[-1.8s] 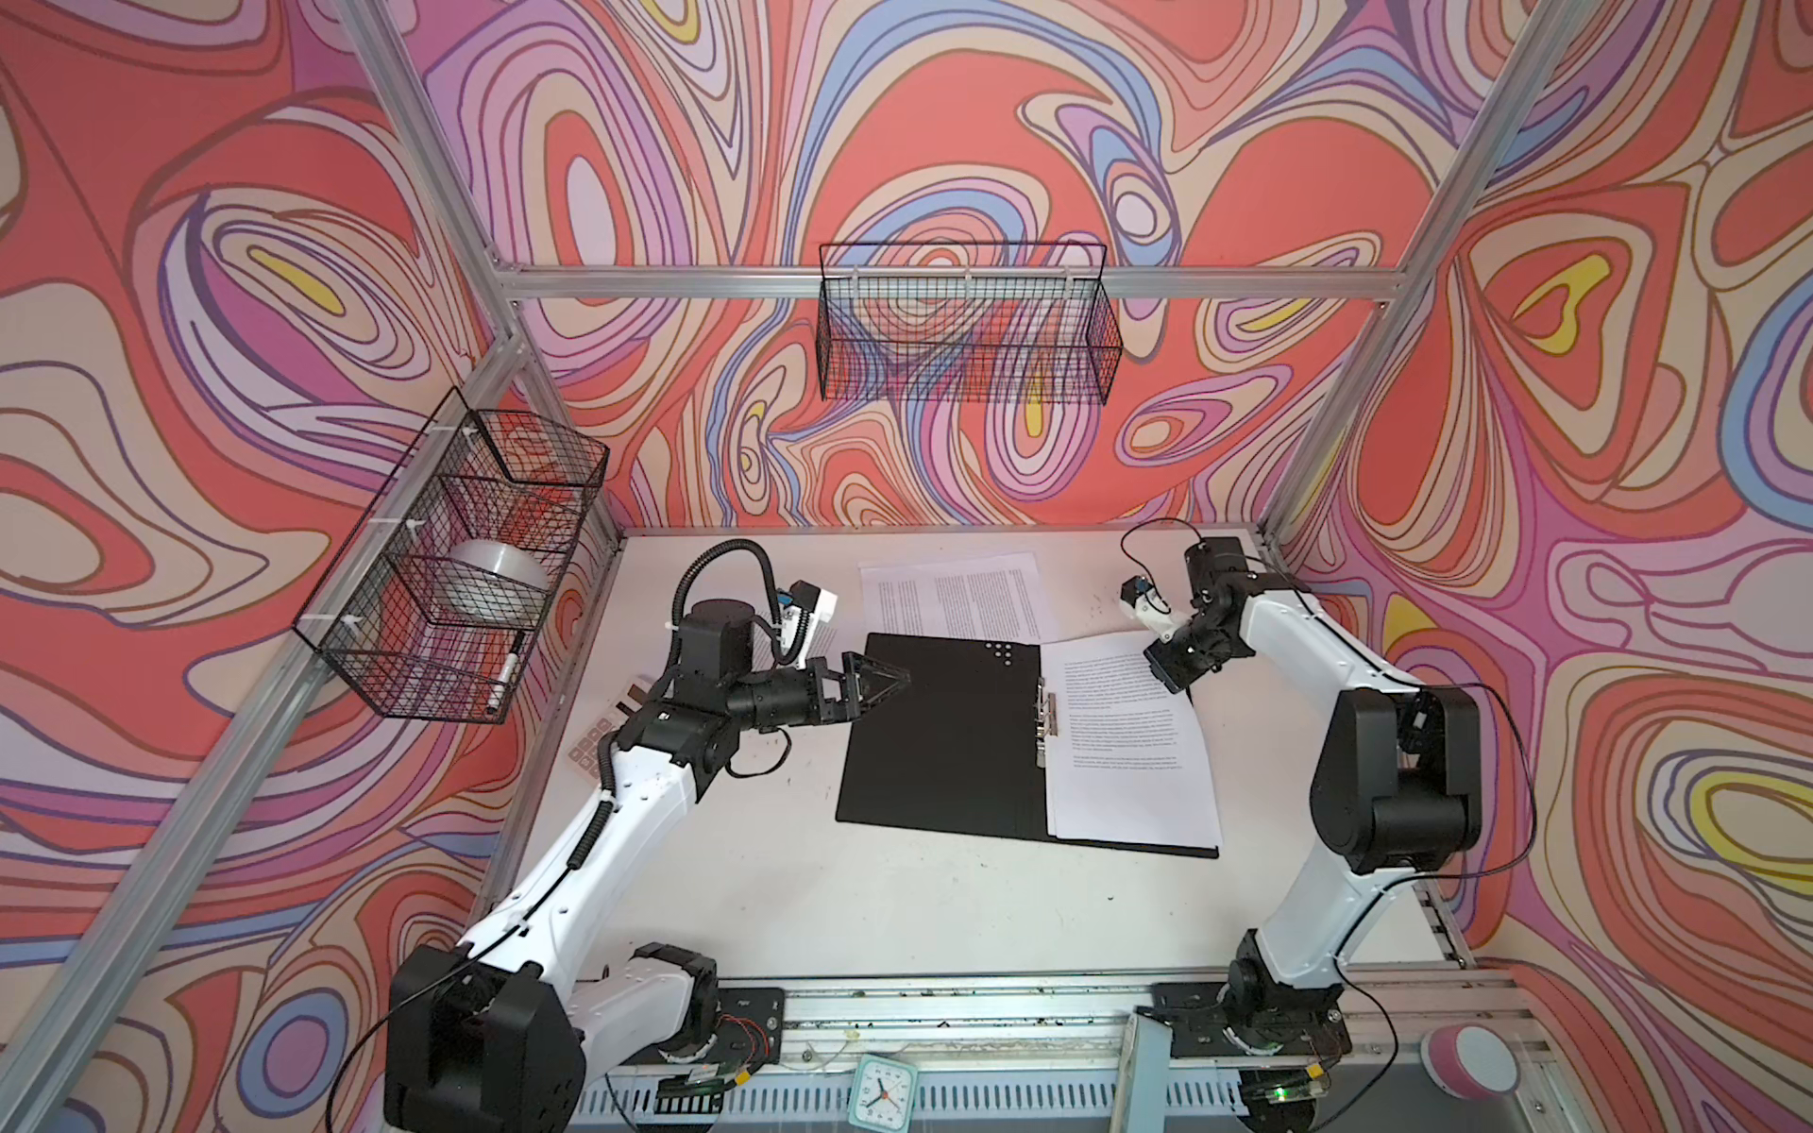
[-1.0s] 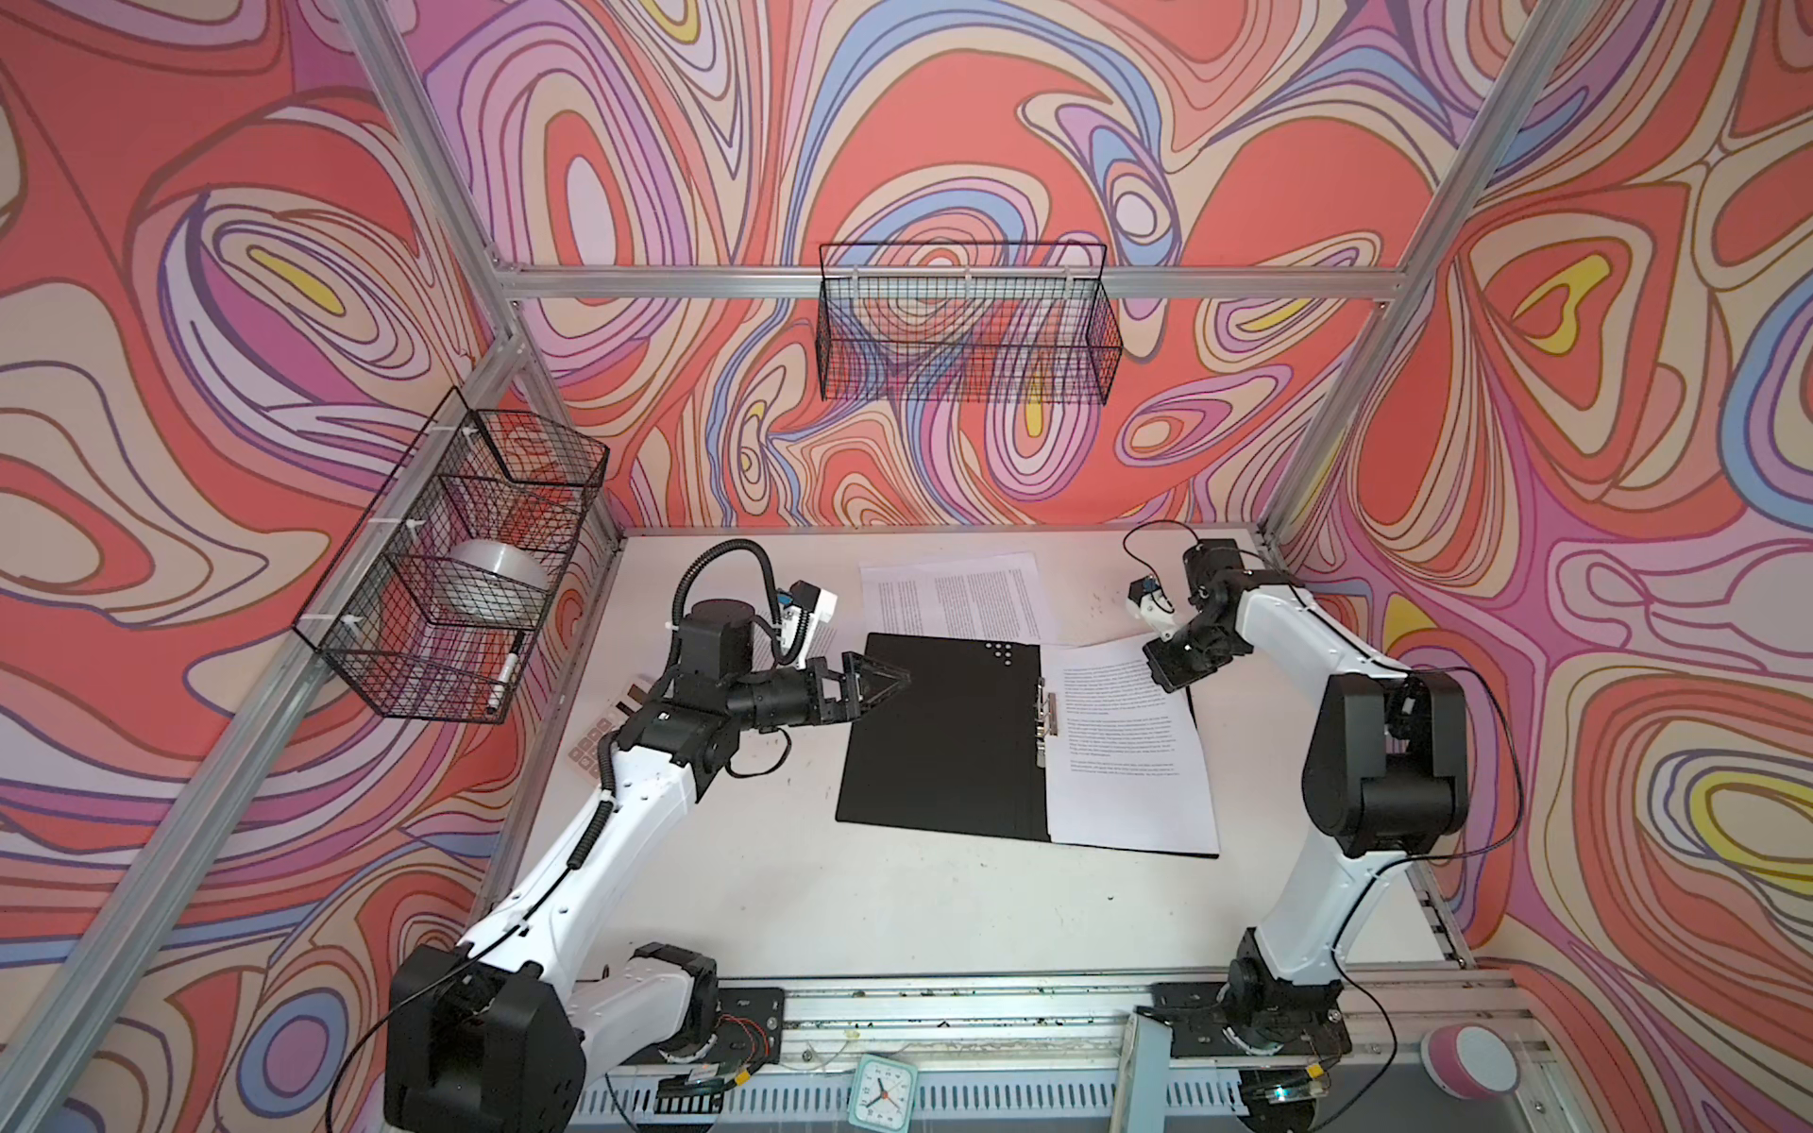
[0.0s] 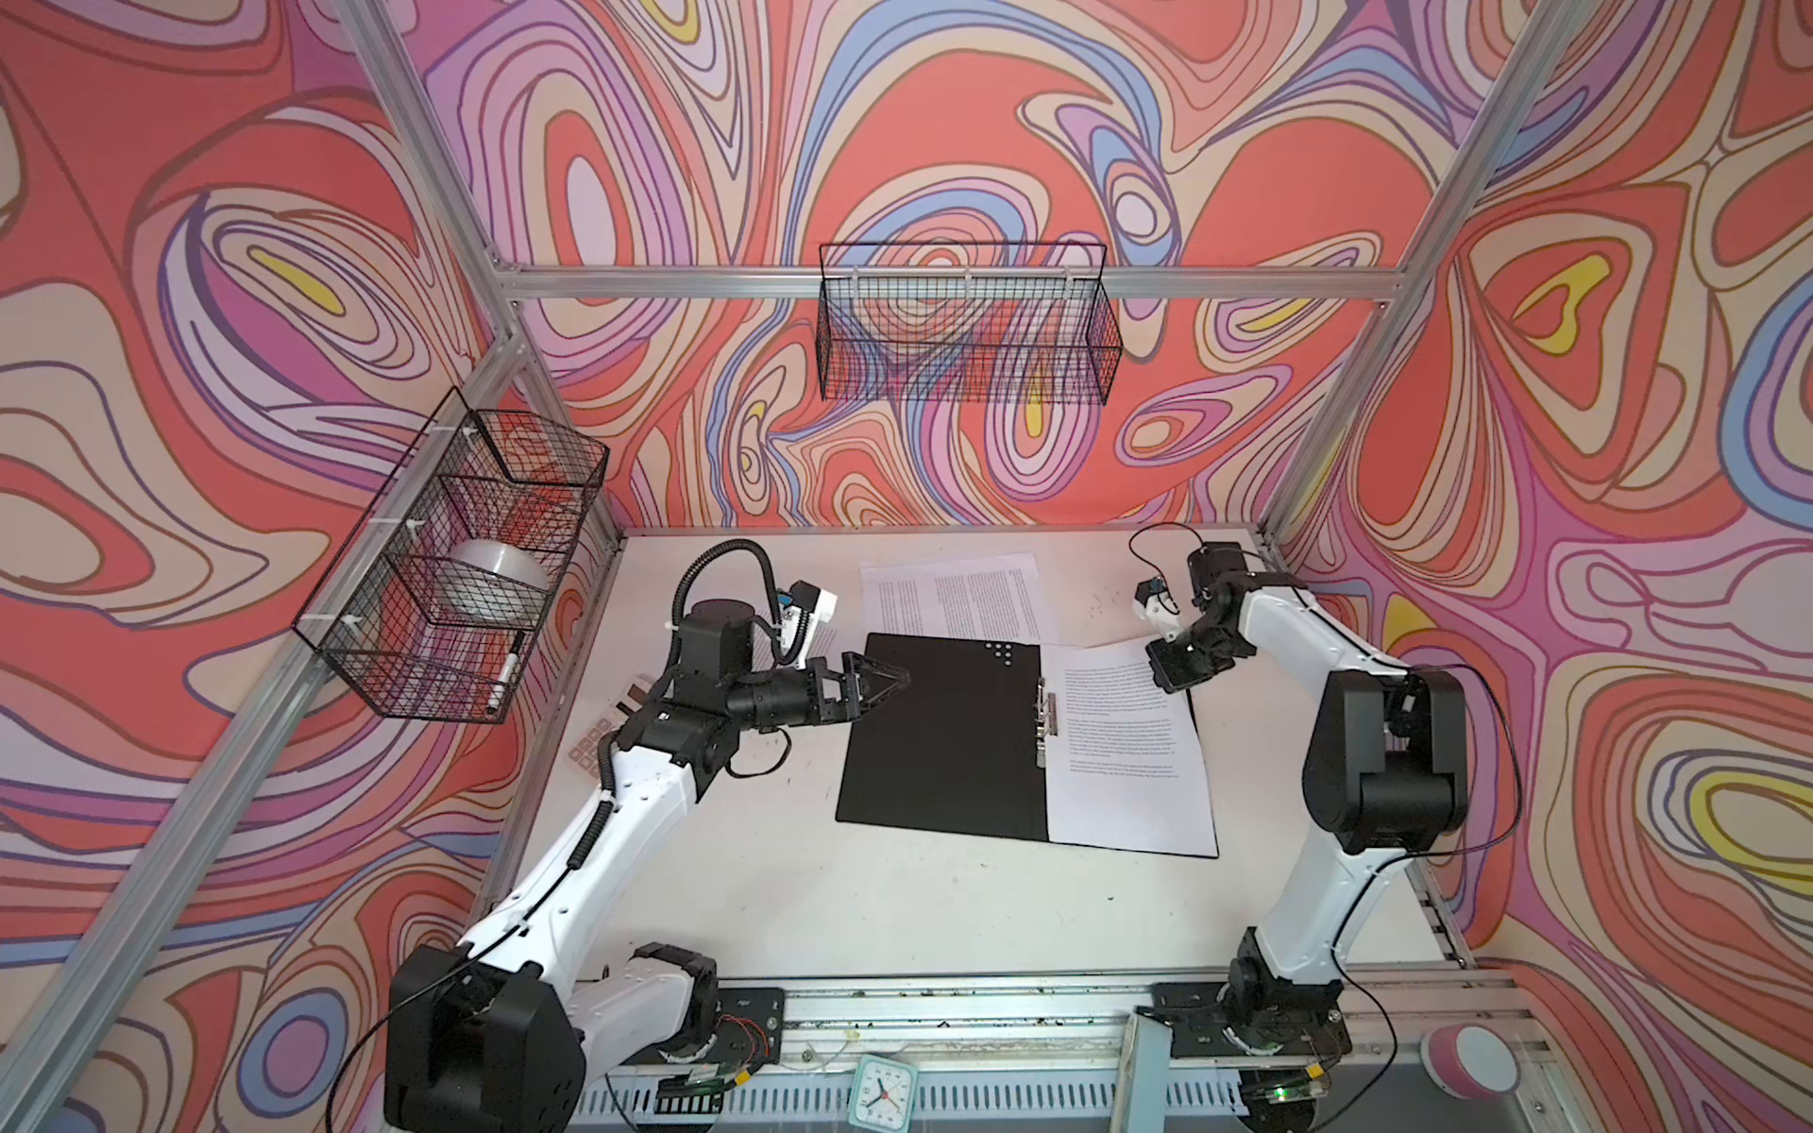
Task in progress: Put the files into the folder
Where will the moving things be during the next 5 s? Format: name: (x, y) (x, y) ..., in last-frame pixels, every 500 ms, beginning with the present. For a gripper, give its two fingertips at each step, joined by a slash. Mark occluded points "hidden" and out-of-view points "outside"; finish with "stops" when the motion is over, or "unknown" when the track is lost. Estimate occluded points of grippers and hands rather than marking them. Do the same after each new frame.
printed paper sheet: (756, 660) (756, 660) (756, 660) (756, 660) (756, 660) (756, 660) (756, 660) (756, 660) (759, 660) (780, 675) (790, 700)
printed paper sheet: (957, 606) (957, 606) (957, 606) (957, 606) (957, 606) (957, 606) (957, 606) (957, 606) (957, 606) (986, 604) (1000, 603)
robot's left gripper: (869, 687)/(906, 680) (869, 687)/(906, 680) (869, 687)/(906, 680) (864, 688)/(904, 681) (827, 687)/(880, 680) (744, 703)/(805, 672) (745, 638)/(795, 602) (711, 626)/(757, 591) (705, 625)/(749, 590) (737, 659)/(785, 625) (747, 698)/(796, 662)
robot's right gripper: (1158, 682)/(1159, 682) (1157, 681)/(1158, 681) (1130, 690)/(1185, 675) (1156, 636)/(1220, 625) (1193, 528)/(1265, 540) (1163, 548)/(1213, 571) (1052, 654)/(1102, 666) (1026, 676)/(1076, 684) (1003, 692)/(1055, 697) (985, 694)/(1034, 700) (960, 696)/(1009, 700)

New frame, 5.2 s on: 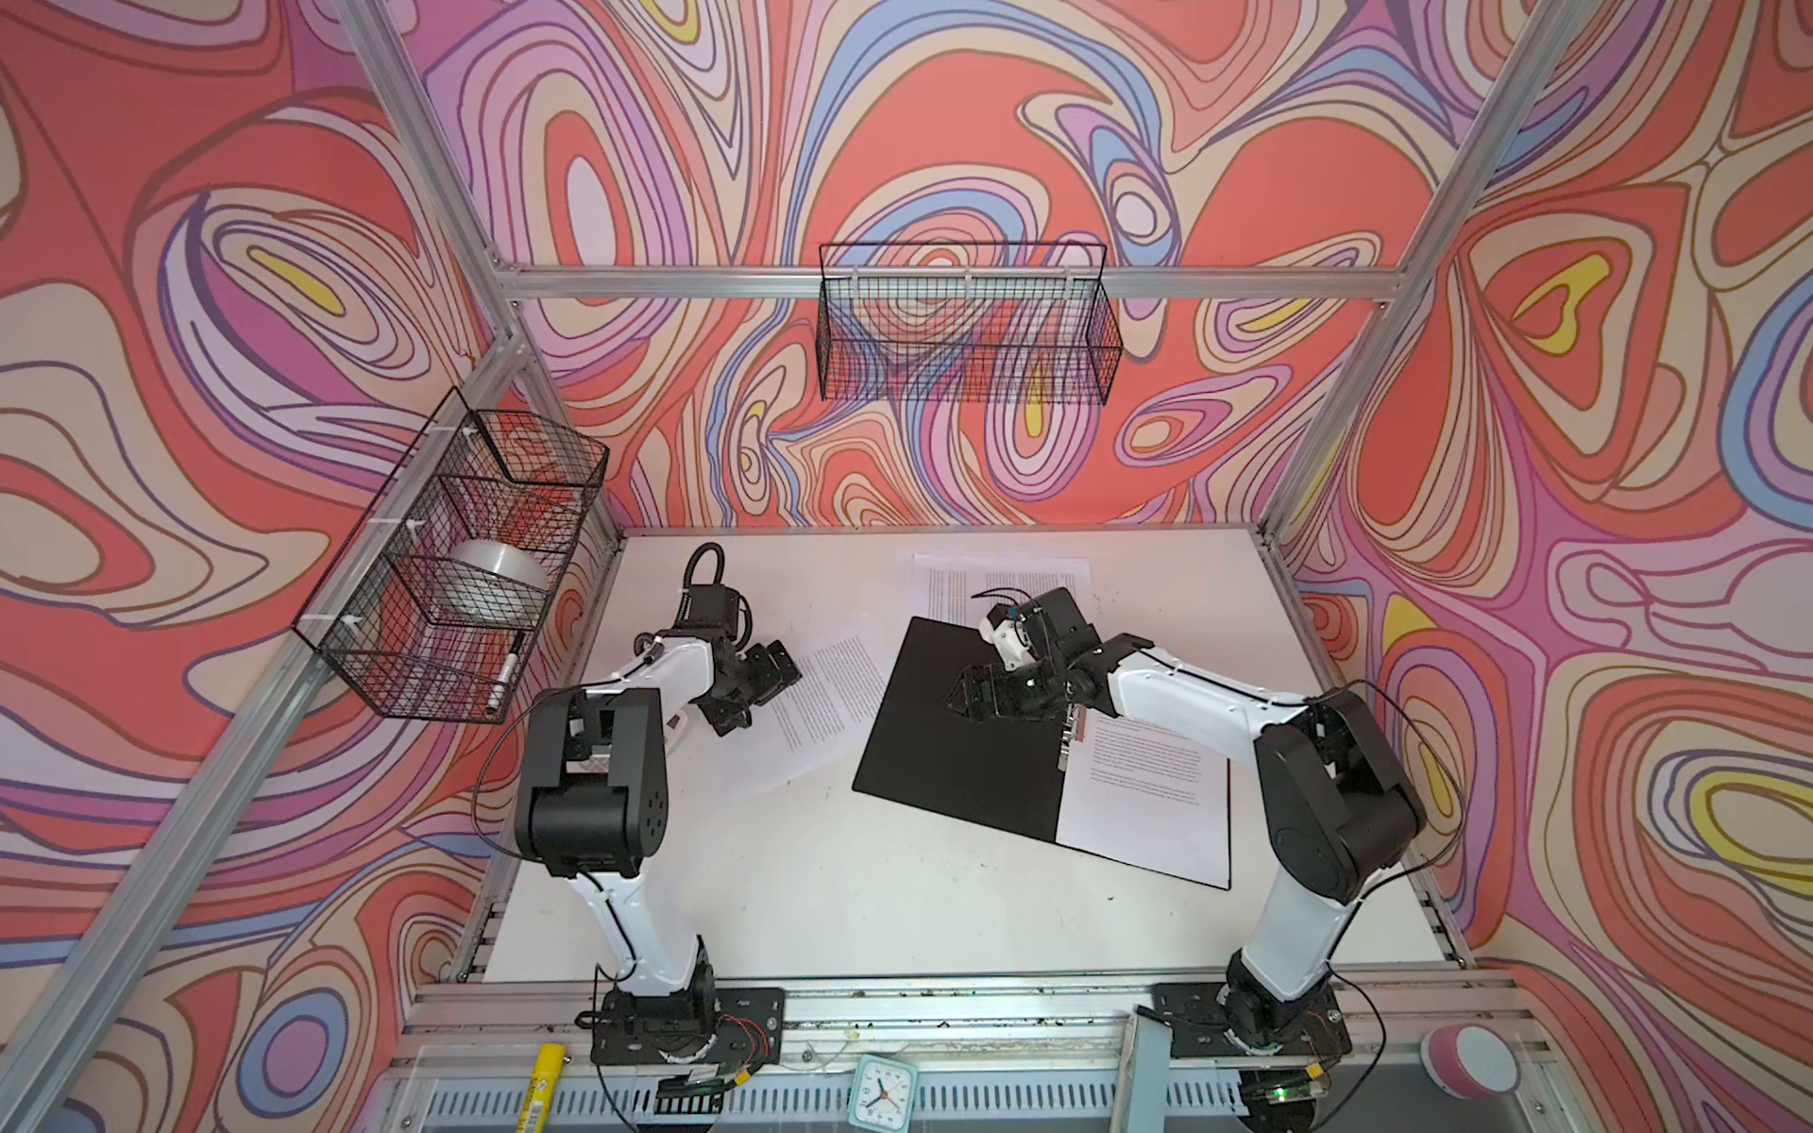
printed paper sheet: (790, 711) (811, 748) (831, 786) (839, 793) (845, 791) (844, 789) (829, 787) (801, 796) (778, 799) stops
robot's left gripper: (747, 717)/(797, 679) (770, 779)/(825, 743) (823, 835)/(888, 815) (791, 826)/(853, 795) (799, 823)/(857, 793) (800, 823)/(856, 792) (791, 832)/(846, 798) (743, 866)/(800, 820) stops
robot's right gripper: (944, 707)/(993, 708) (927, 714)/(974, 713) (927, 703)/(976, 702) (914, 779)/(963, 775) (896, 835)/(945, 830) (878, 847)/(926, 844) (843, 833)/(891, 834) (818, 812)/(862, 816) (798, 799)/(840, 802) (783, 778)/(820, 784) (775, 762)/(807, 776)

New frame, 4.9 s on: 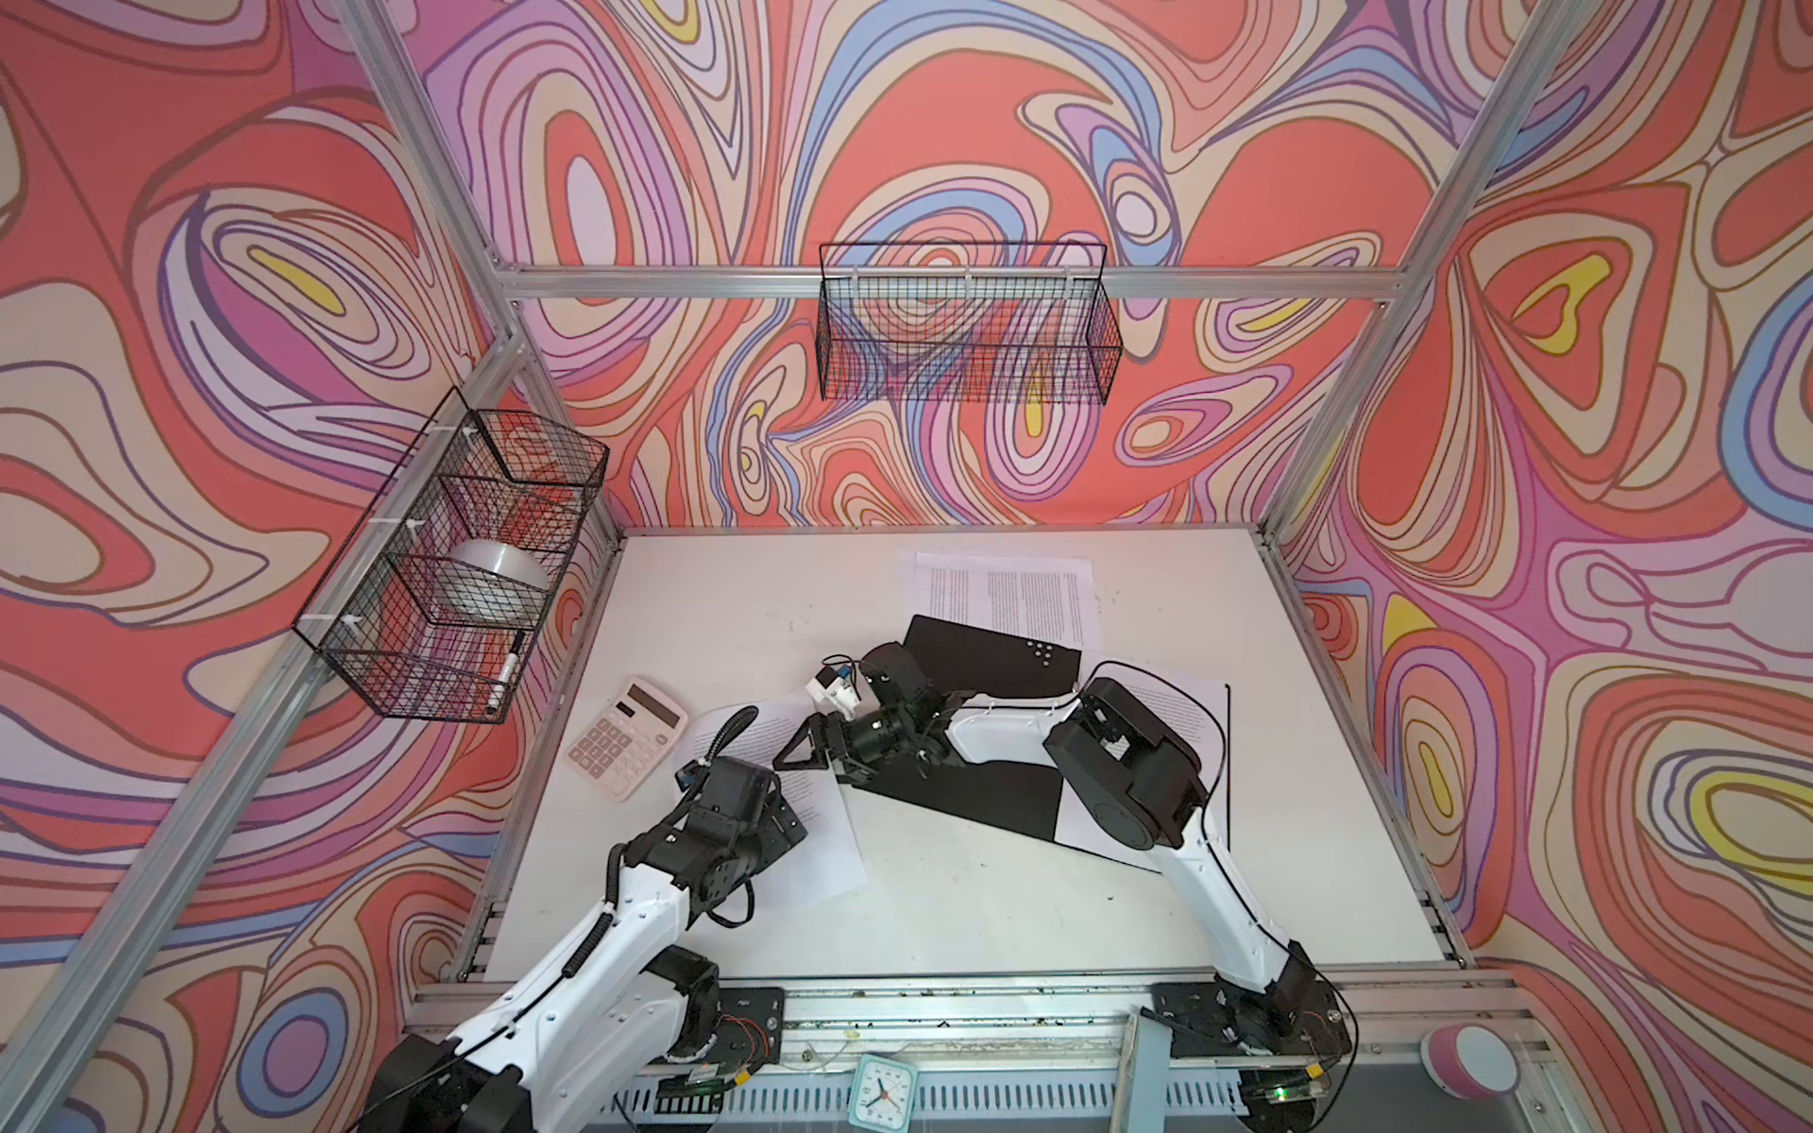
printed paper sheet: (771, 799) (779, 782) (782, 776) (819, 748) (901, 697) (1020, 634) (1139, 700) (1144, 724) (1148, 737) (1149, 747) (1148, 755)
robot's left gripper: (729, 867)/(789, 822) (750, 844)/(809, 806) (756, 848)/(816, 812) (757, 795)/(823, 764) (785, 738)/(850, 721) (861, 620)/(916, 611) (885, 660)/(936, 660) stops
robot's right gripper: (775, 764)/(807, 777) (801, 754)/(822, 764) (815, 760)/(815, 760) (841, 712)/(841, 713) (912, 669)/(912, 669) (1048, 621)/(1048, 622) (1179, 685)/(1180, 685) (1200, 732)/(1201, 733) (1203, 738)/(1203, 738) stops

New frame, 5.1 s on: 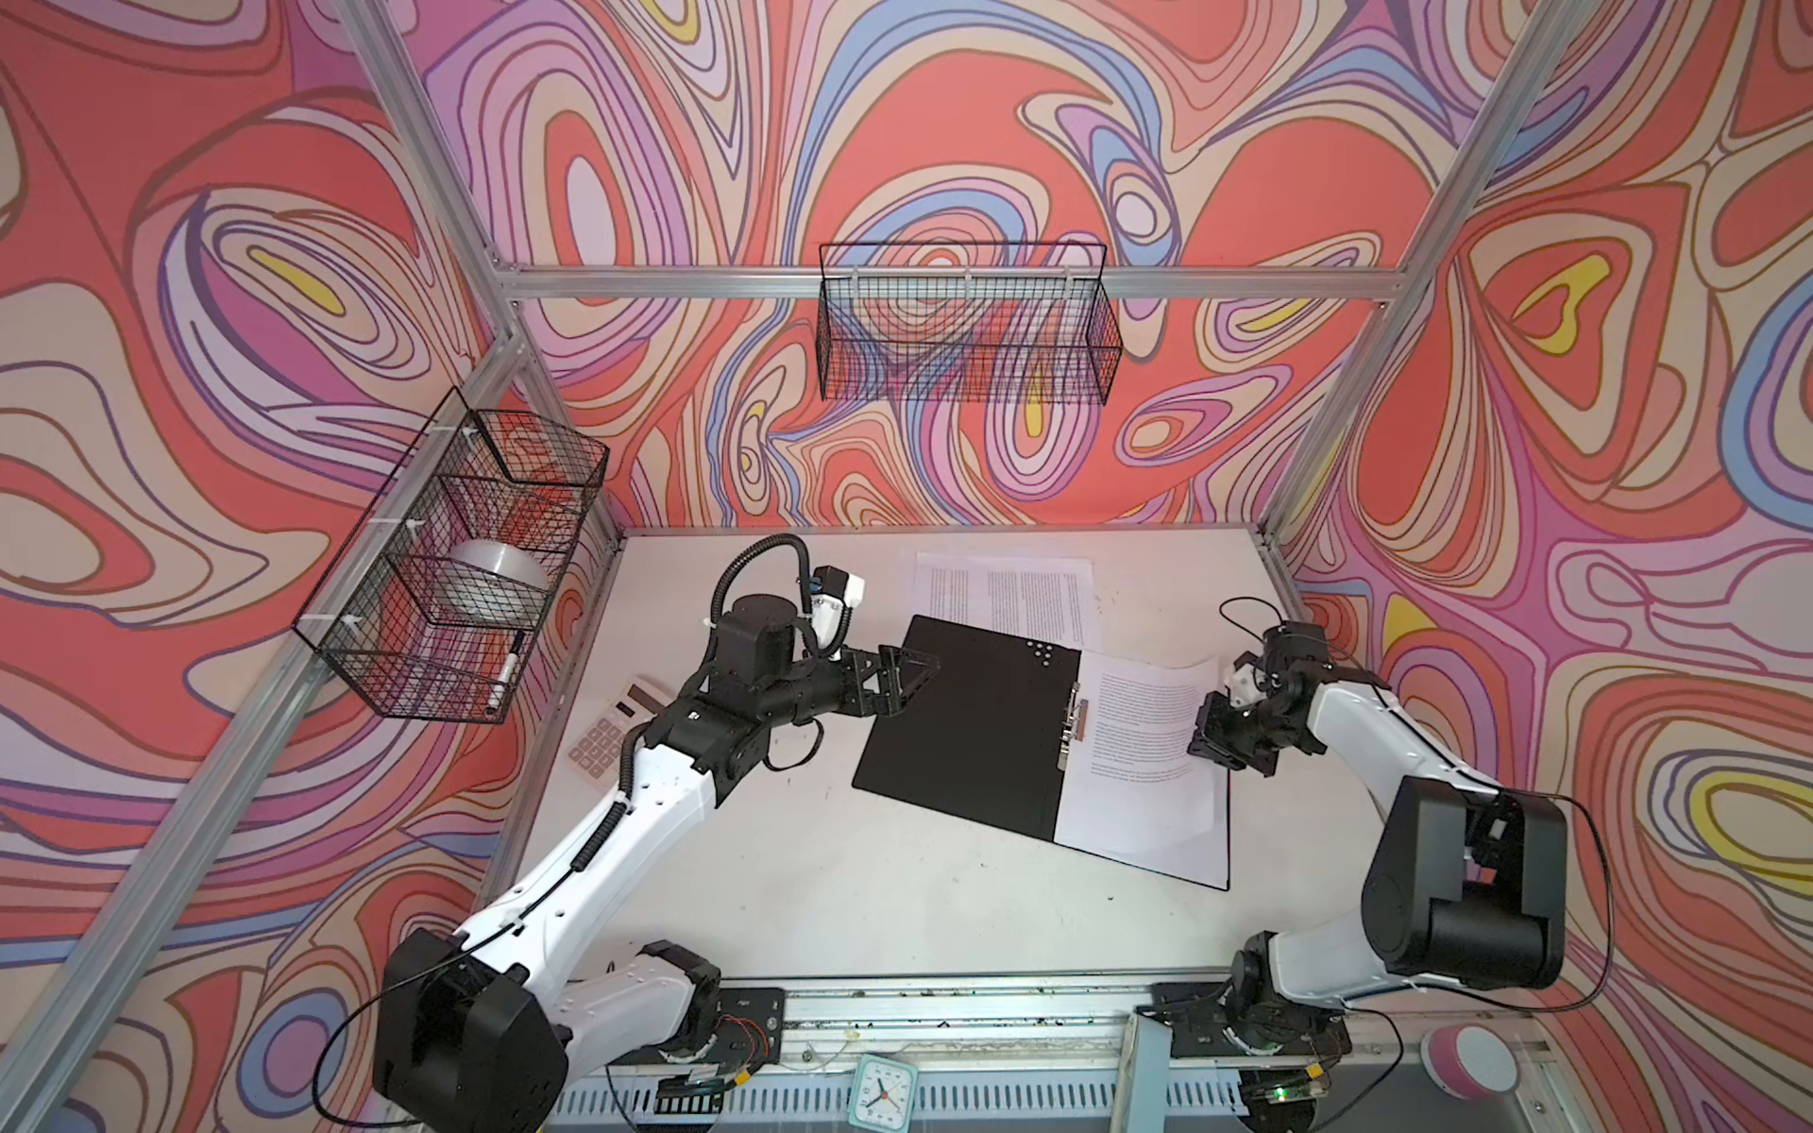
robot's right gripper: (1191, 750)/(1191, 750) (1190, 752)/(1190, 752) (1188, 753)/(1189, 754) (1187, 757)/(1188, 757) (1189, 758)/(1190, 758) (1187, 762)/(1187, 763) (1185, 760)/(1185, 760) (1182, 754)/(1189, 759) (1179, 743)/(1213, 762) (1196, 721)/(1258, 761) (1152, 678)/(1191, 708)

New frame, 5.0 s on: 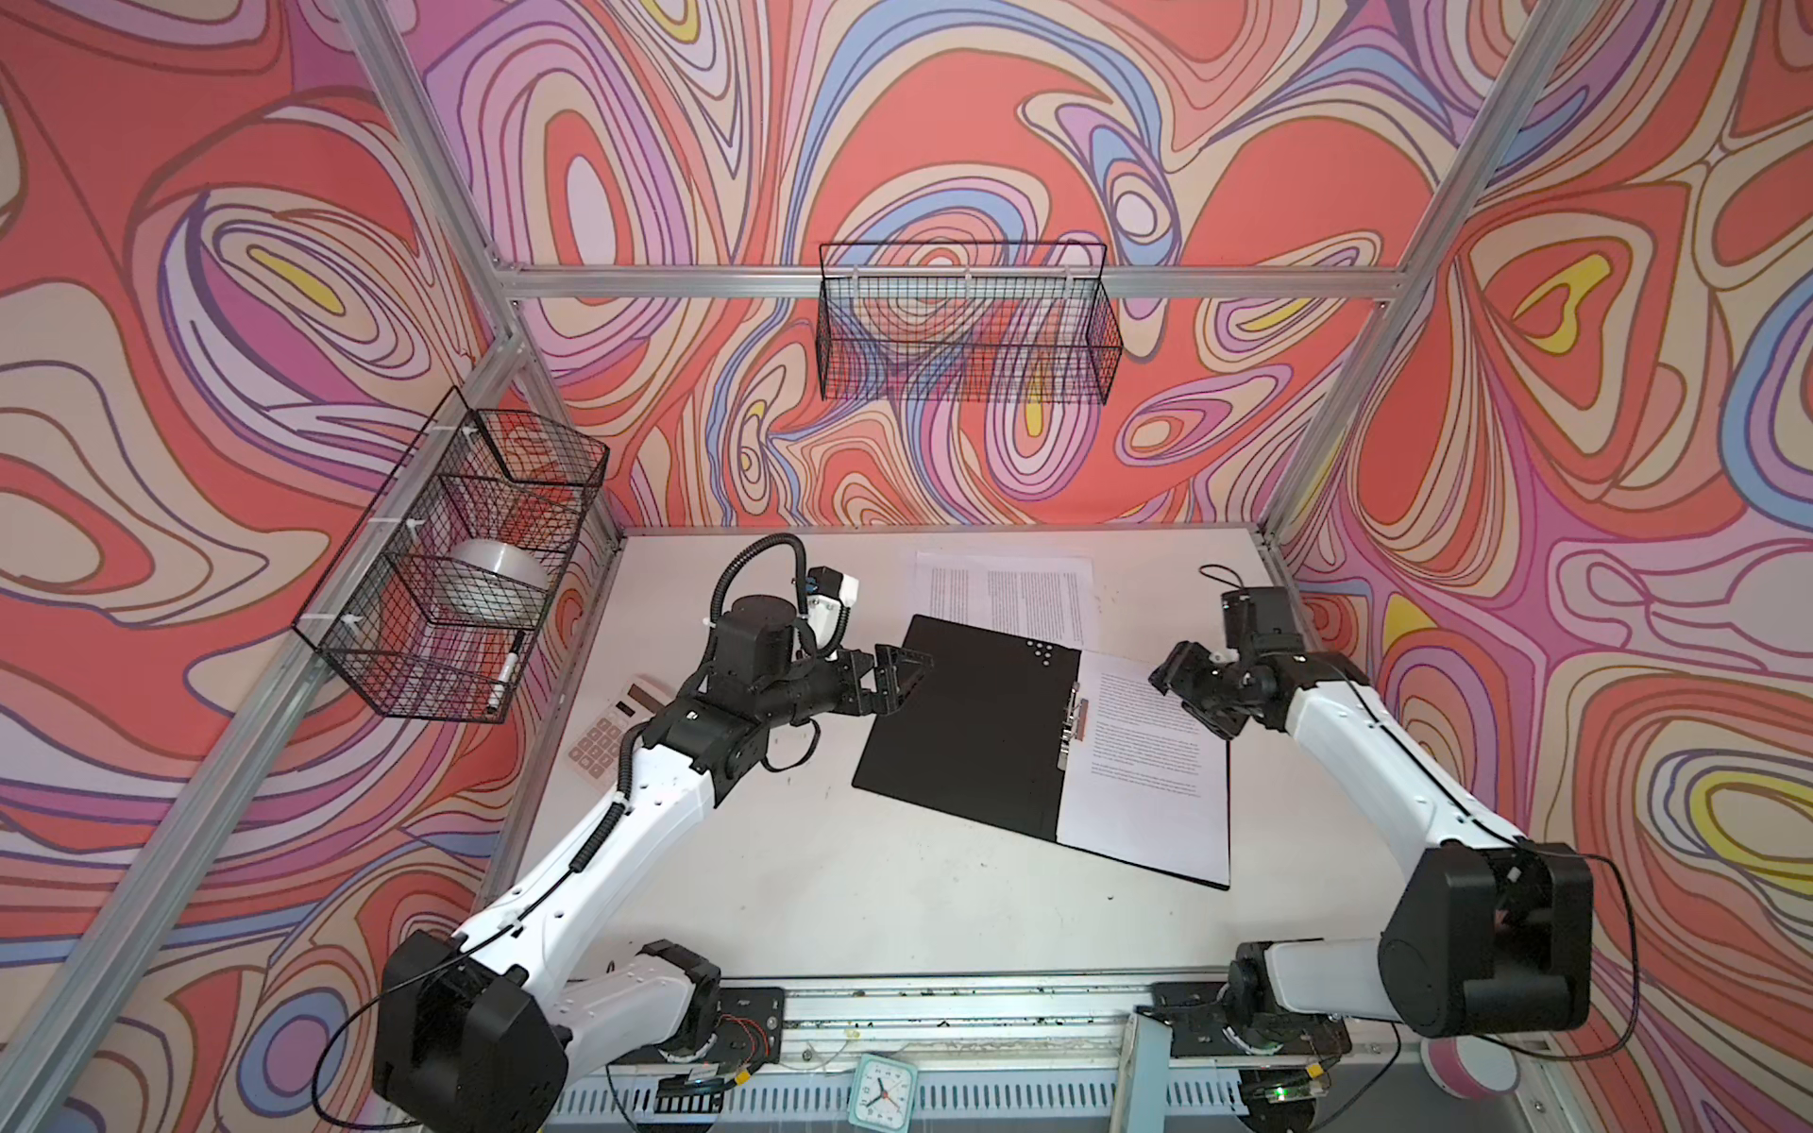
black folder: (1054, 748) (1054, 748) (1054, 748) (1053, 748) (1044, 748) (1021, 754) (991, 765) (968, 784) stops
printed paper sheet: (1147, 768) (1147, 768) (1147, 768) (1146, 770) (1138, 774) (1118, 773) (1093, 774) (1070, 783) stops
robot's left gripper: (875, 660)/(929, 663) (900, 668)/(947, 665) (917, 679)/(957, 670) (917, 679)/(957, 671) (916, 678)/(957, 670) (914, 676)/(955, 668) (909, 678)/(952, 672) (904, 687)/(950, 681) (898, 685)/(947, 679) (882, 679)/(936, 678) (904, 635)/(958, 624)
robot's right gripper: (1152, 678)/(1190, 708) (1081, 702)/(1097, 711) (1078, 713)/(1091, 720) (1073, 720)/(1081, 724) (1068, 720)/(1074, 723) (1042, 720)/(1047, 722) (1011, 737)/(1015, 739) (988, 757)/(992, 758) (975, 756)/(986, 760) (969, 734)/(1003, 743) (1023, 637)/(1068, 661)

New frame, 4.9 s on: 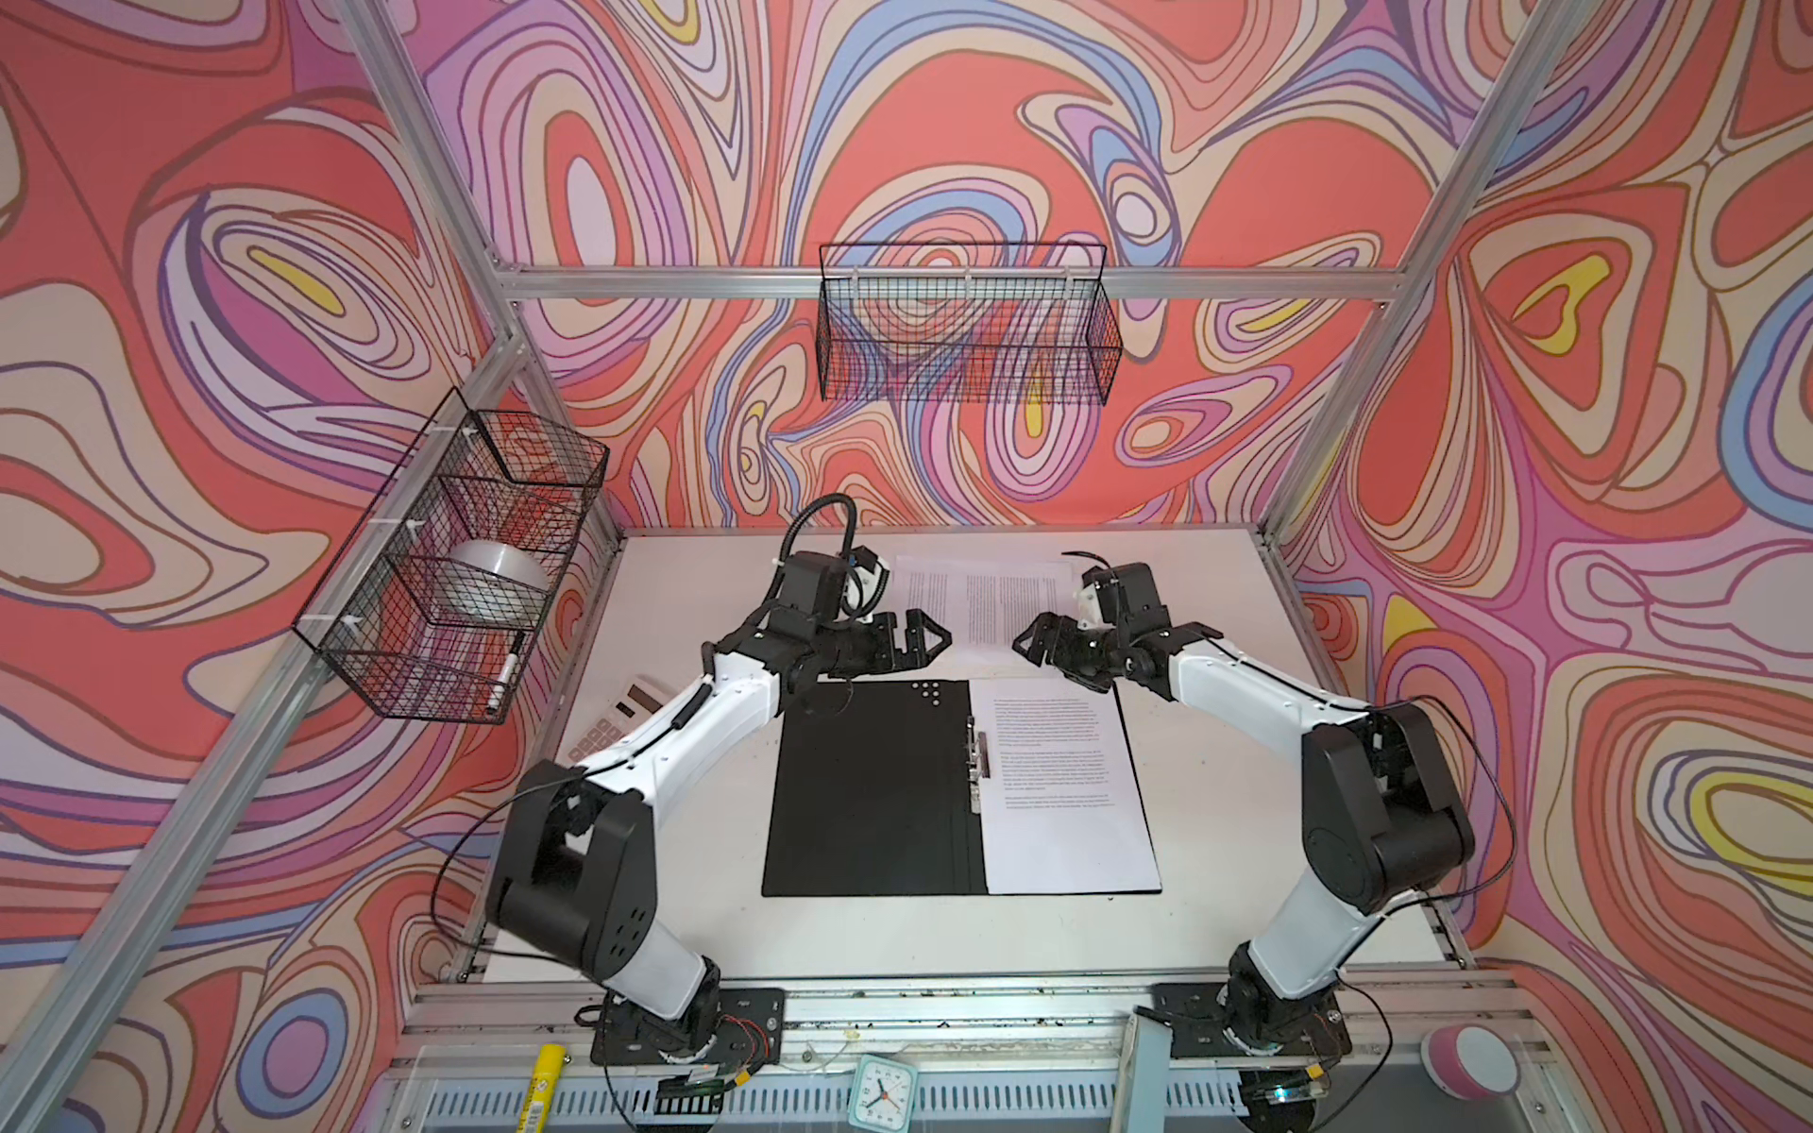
printed paper sheet: (980, 612) (980, 612) (980, 612) (980, 612) (978, 605) (970, 600) (963, 598) (958, 601) (960, 592) (1014, 581) (1037, 643)
robot's left gripper: (895, 647)/(949, 637) (914, 621)/(963, 606) (911, 630)/(959, 615) (913, 637)/(960, 622) (912, 638)/(959, 621) (912, 638)/(958, 617) (913, 639)/(958, 616) (915, 641)/(959, 615) (900, 564)/(951, 542) (859, 604)/(916, 598) (843, 645)/(901, 648)
robot's right gripper: (1014, 644)/(1058, 664) (1034, 630)/(1082, 659) (1035, 623)/(1082, 650) (1025, 611)/(1066, 640) (1006, 595)/(1032, 636) (981, 590)/(1002, 634) (976, 596)/(988, 629) (980, 613)/(980, 613) (998, 563)/(999, 563) (1036, 570)/(1037, 570) (1032, 631)/(1032, 631)

